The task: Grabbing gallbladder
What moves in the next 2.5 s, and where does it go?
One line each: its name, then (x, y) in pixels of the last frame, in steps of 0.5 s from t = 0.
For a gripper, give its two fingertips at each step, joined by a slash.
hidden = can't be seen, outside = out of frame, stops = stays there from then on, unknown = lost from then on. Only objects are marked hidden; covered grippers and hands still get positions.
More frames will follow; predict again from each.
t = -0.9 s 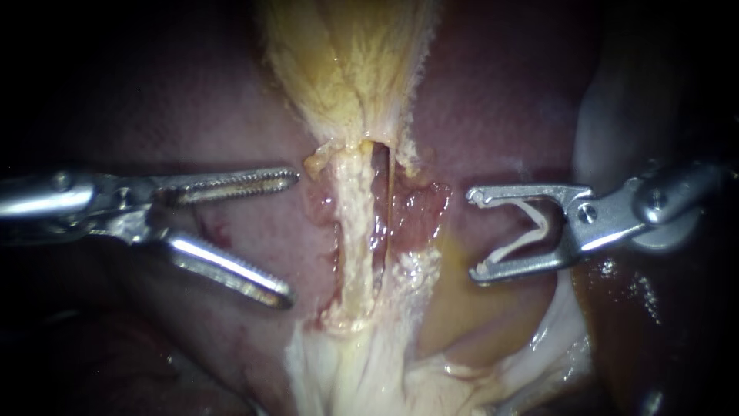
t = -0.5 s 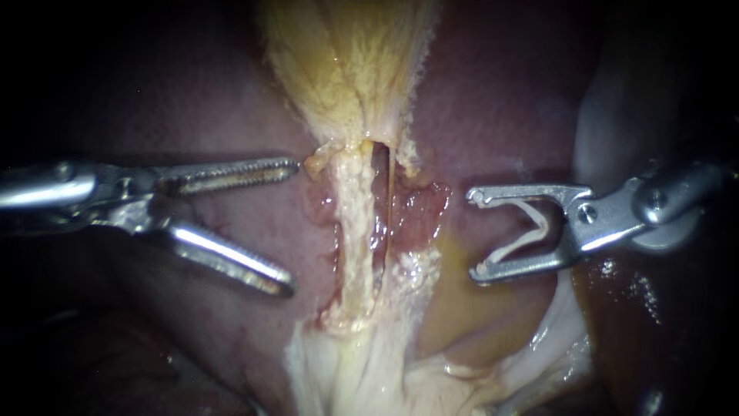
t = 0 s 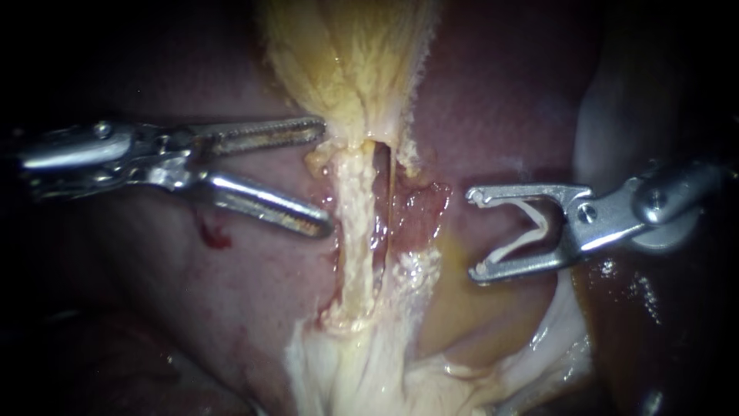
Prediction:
left gripper: (324, 127)/(333, 230) (358, 148)/(353, 168) (348, 150)/(344, 168) (326, 142)/(322, 158) (296, 125)/(291, 140) (278, 116)/(273, 129)

